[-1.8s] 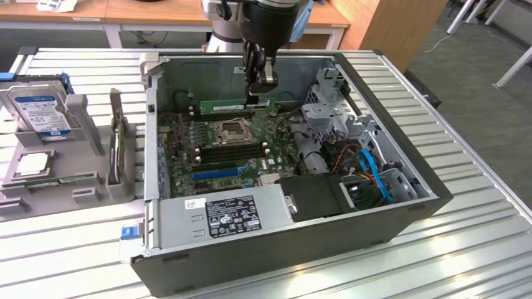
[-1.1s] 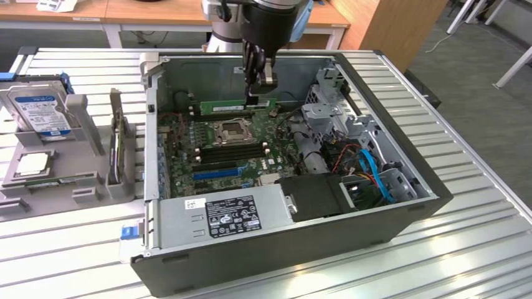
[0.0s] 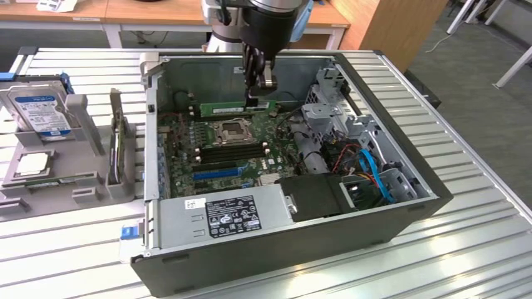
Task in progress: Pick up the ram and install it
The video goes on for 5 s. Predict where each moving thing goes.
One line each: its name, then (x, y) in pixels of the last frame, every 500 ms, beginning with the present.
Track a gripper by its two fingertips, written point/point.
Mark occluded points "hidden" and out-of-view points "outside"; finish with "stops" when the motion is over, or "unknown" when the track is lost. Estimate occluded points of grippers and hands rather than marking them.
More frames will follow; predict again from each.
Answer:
green RAM stick: (238, 107) (238, 108) (238, 109) (237, 110) (237, 111) (237, 112) (237, 114) (237, 116) (236, 118) (236, 121) (236, 123)
black robot gripper: (252, 105)/(252, 103) (252, 107)/(252, 104) (252, 108)/(252, 105) (252, 109)/(252, 106) (251, 110)/(251, 108) (251, 111)/(251, 109) (251, 113)/(251, 110) (250, 115)/(250, 113) (250, 118)/(250, 115) stops

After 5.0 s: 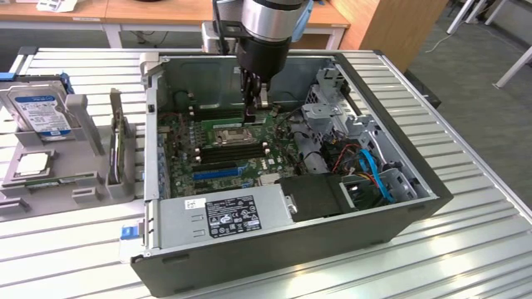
green RAM stick: (236, 123) (236, 125) (235, 127) (235, 129) (235, 131) (235, 132) (235, 134) stops
black robot gripper: (250, 121)/(250, 119) (250, 123)/(250, 121) (249, 126)/(249, 123) (249, 128)/(249, 125) (249, 130)/(249, 127) (249, 131)/(249, 129) (249, 133)/(249, 130) stops

